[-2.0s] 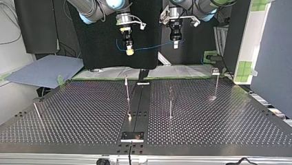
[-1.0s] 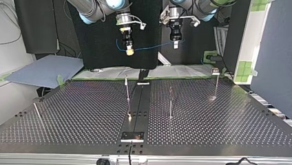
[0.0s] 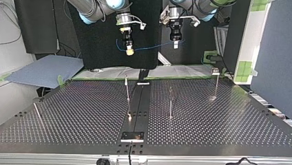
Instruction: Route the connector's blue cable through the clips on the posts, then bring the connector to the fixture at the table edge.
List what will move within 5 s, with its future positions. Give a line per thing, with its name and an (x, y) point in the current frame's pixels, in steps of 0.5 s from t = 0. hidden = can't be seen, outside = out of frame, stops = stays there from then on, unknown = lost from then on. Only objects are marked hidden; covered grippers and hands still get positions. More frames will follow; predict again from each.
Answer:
blue cable with connector: (148, 48) (148, 48) (148, 48) (148, 47) (148, 46) (148, 45) (149, 45) (149, 44) (150, 45) (149, 51) (144, 63)
robot's left gripper: (176, 48) (176, 48) (176, 48) (176, 48) (176, 48) (176, 48) (176, 48) (178, 47) (180, 46) (180, 48) (180, 56)
robot's right gripper: (130, 52) (130, 52) (130, 52) (130, 52) (130, 52) (131, 51) (131, 48) (131, 48) (131, 48) (132, 56) (124, 70)

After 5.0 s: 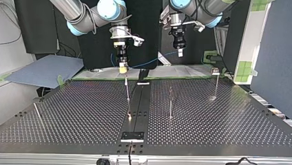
blue cable with connector: (144, 63) (142, 67) (140, 72) (141, 78) (140, 81) (142, 82) (144, 84) (144, 85) (144, 88) stops
robot's left gripper: (180, 56) (180, 66) (183, 75) (184, 83) (184, 88) (188, 93) (188, 95) (188, 98) (189, 104) stops
robot's right gripper: (124, 70) (115, 74) (110, 75) (111, 81) (109, 83) (113, 83) (114, 84) (113, 86) (112, 88) stops

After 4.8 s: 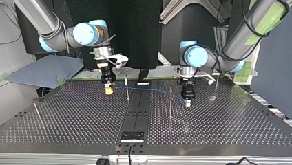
blue cable with connector: (143, 89) (141, 89) (138, 87) stops
robot's left gripper: (188, 105) (190, 103) (183, 94) (181, 91) (179, 82) (181, 82) (180, 82) (179, 81) (167, 85) (155, 84) (153, 90)

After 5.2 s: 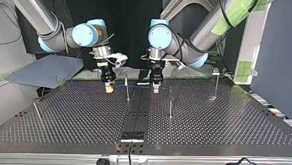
blue cable with connector: (136, 87) (136, 87) (136, 86) (136, 86) (136, 86) (136, 86) (136, 84) (135, 80) (133, 76) (132, 73) (132, 72)
robot's left gripper: (156, 89) (159, 92) (160, 94) (158, 95) (160, 95) (160, 94) (154, 89) (152, 86) (149, 81) (147, 78) (145, 74)
robot's right gripper: (111, 88) (111, 88) (112, 88) (112, 87) (112, 86) (111, 87) (111, 86) (110, 81) (107, 75) (105, 70) (106, 69)

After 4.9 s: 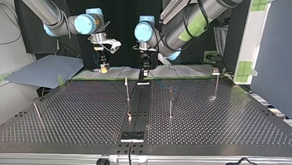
blue cable with connector: (132, 72) (132, 72) (132, 71) (131, 72) (129, 73) (127, 75) (126, 76) (126, 78) (126, 81) (126, 83) (126, 83)
robot's left gripper: (146, 75) (144, 71) (144, 71) (142, 72) (140, 74) (138, 76) (138, 77) (138, 79) (139, 84) stops
robot's right gripper: (106, 69) (109, 67) (108, 67) (105, 70) (100, 72) (97, 74) (95, 76) (95, 77) (94, 78) (93, 80) (93, 81)

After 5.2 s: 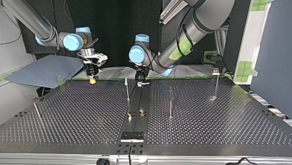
robot's left gripper: (140, 85) (136, 82) (129, 77) (126, 73) (126, 73) (126, 72) (125, 69) (127, 67) (130, 66) (134, 65) (145, 59)

